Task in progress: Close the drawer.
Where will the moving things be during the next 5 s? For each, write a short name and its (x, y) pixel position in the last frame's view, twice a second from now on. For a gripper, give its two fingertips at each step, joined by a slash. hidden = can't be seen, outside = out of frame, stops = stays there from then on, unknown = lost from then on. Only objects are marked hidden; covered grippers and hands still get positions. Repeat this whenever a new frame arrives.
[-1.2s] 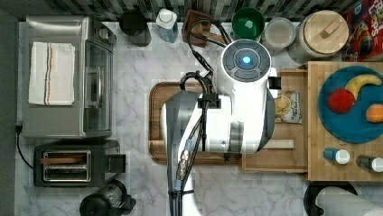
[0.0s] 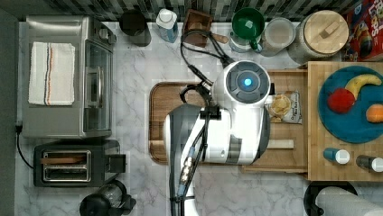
wooden drawer with black handle: (274, 120) (274, 120) (274, 120) (274, 120) (274, 120) (274, 120) (277, 120) (281, 120) (300, 120) (319, 120) (327, 120)
gripper: (230, 107)/(212, 93) (217, 109)/(195, 100) (199, 108)/(192, 107) (201, 118)/(196, 117) (200, 125)/(196, 125) (211, 123)/(206, 124) (227, 117)/(222, 118) (234, 118)/(229, 118) (249, 118)/(244, 120) (276, 118)/(272, 119) (291, 118)/(287, 119)

